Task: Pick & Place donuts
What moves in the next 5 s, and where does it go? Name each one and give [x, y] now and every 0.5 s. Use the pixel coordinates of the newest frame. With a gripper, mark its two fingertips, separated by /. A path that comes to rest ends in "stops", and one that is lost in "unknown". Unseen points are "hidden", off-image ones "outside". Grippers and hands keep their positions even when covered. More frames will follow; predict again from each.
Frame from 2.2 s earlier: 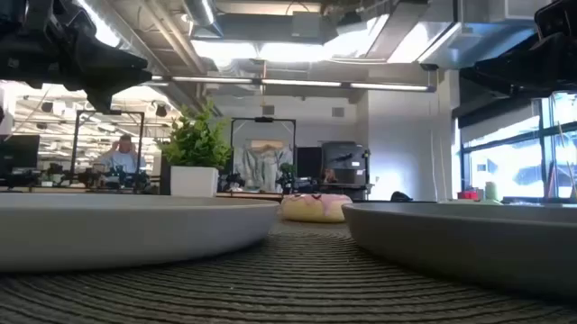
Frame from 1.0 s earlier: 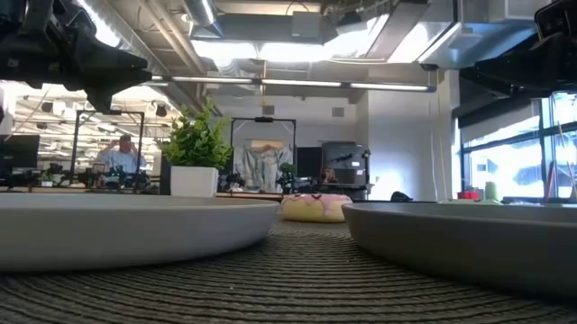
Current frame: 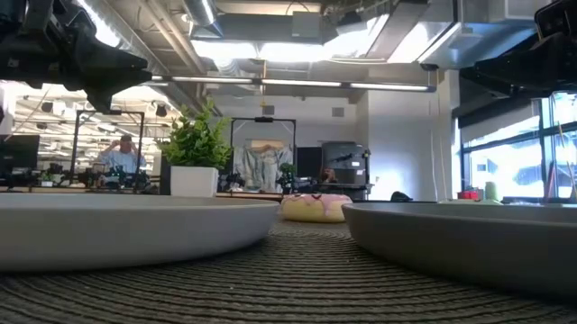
robot's right gripper: [474, 67]/[460, 72] [474, 67]/[460, 72] [474, 67]/[460, 72] [474, 68]/[460, 71] [474, 64]/[460, 75] [461, 75]/[455, 85] [469, 68]/[456, 84] [457, 134]/[467, 145] [466, 192]/[482, 194] [465, 206]/[481, 208] [467, 206]/[474, 206]

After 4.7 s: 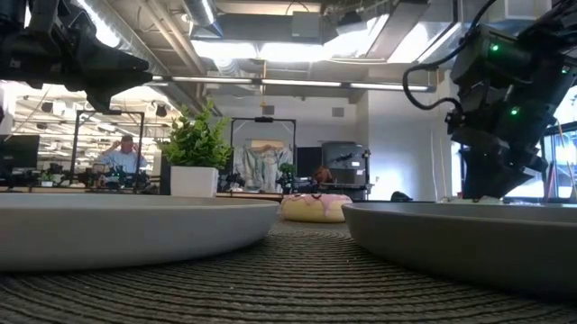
green iced donut: [471, 207] [462, 186] [434, 118] [458, 154] [479, 183] [489, 187] [487, 202] [486, 209] stops
robot's right gripper: [465, 206]/[479, 208] [465, 200]/[468, 200] [425, 91]/[424, 98] [449, 171]/[447, 176] [458, 183]/[455, 187] [469, 181]/[461, 192] [477, 160]/[467, 176] outside outside outside outside

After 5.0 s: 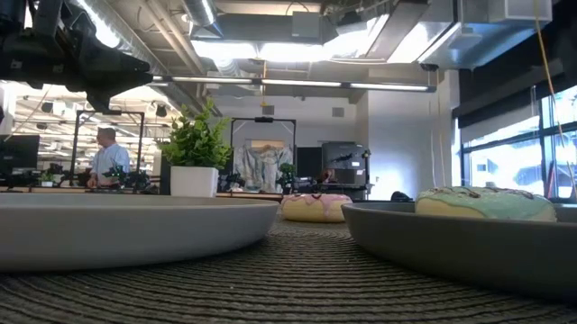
pale yellow donut: hidden [566, 110] [570, 145] [573, 180] [573, 197] [566, 216] stops
robot's right gripper: outside outside outside outside outside outside outside/[549, 25] [518, 19]/[493, 32] [453, 46]/[439, 52] [431, 88]/[427, 89] [442, 77]/[432, 83]

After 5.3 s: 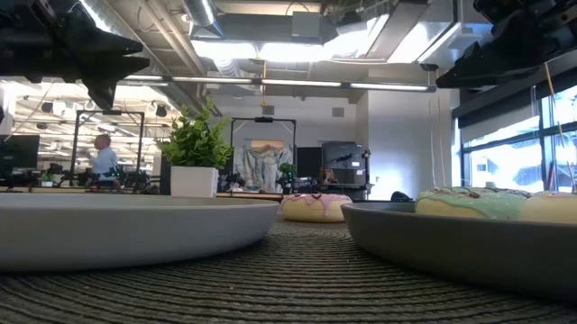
chocolate sprinkle donut: hidden hidden hidden hidden hidden hidden hidden hidden hidden [128, 155] [151, 148]
robot's left gripper: [149, 62]/[143, 50] [156, 57]/[149, 47] [130, 81]/[120, 75] [77, 154]/[74, 154] [65, 161]/[62, 162] [44, 170]/[45, 171] [15, 195]/[19, 197] [11, 209]/[14, 210] [51, 174]/[51, 174] [140, 143]/[140, 142] [158, 156]/[157, 155]
robot's right gripper: [448, 75]/[437, 83] [453, 71]/[441, 83] [455, 74]/[443, 86] [455, 75]/[443, 86] [455, 96]/[442, 104] [453, 109]/[441, 116] stops

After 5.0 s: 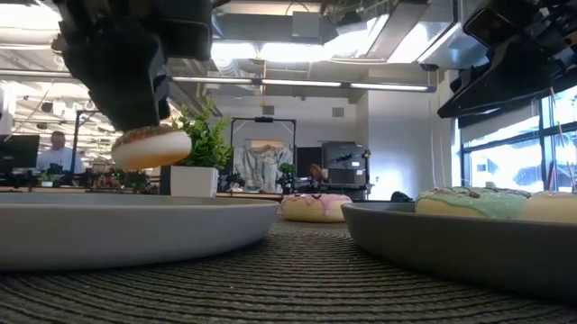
chocolate sprinkle donut: [151, 148] [137, 189] [133, 193] [132, 193] [140, 207] [142, 210] stops
pink iced donut: [316, 208] [316, 208] [316, 208] [316, 208] [316, 208] [316, 208] [317, 208] [317, 207] [319, 196] [331, 143] [401, 137]
robot's left gripper: [158, 156]/[157, 155] [141, 195]/[141, 194] [142, 196]/[141, 196] [143, 196]/[141, 196] [138, 190]/[131, 187] [241, 63]/[235, 52] [247, 11]/outside stops
robot's right gripper: [452, 106]/[440, 113] [452, 106]/[439, 113] [452, 106]/[439, 113] [452, 106]/[439, 113] [450, 103]/[438, 110] [401, 49]/[394, 61] [339, 149]/[339, 151] [319, 198]/[322, 196] [326, 204]/[327, 203] [331, 139]/[331, 139] [391, 121]/[391, 121]

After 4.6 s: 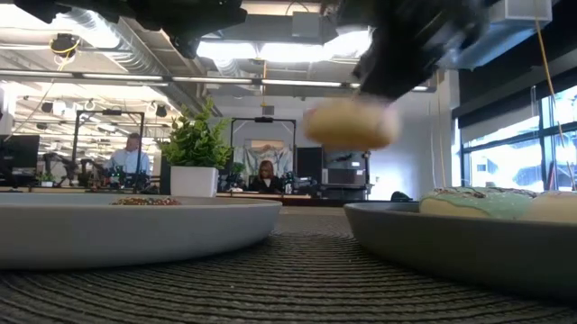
pink iced donut: [352, 125] [413, 140] [436, 183] [452, 206] [459, 213] stops
robot's left gripper: [247, 14]/[242, 2] [247, 14]/[242, 1] [246, 16]/[242, 3] [245, 19]/[241, 7] [244, 16]/[239, 3] [223, 24]/[214, 7] [61, 80]/[46, 65] outside outside outside outside
robot's right gripper: [349, 120]/[349, 120] [395, 138]/[395, 138] [415, 163]/[415, 163] [431, 203]/[430, 203] [438, 201]/[418, 197] [522, 135]/[485, 141] [482, 101]/[465, 106] [436, 122]/[427, 122] [417, 106]/[406, 107] [377, 94]/[371, 96] [374, 91]/[368, 94]

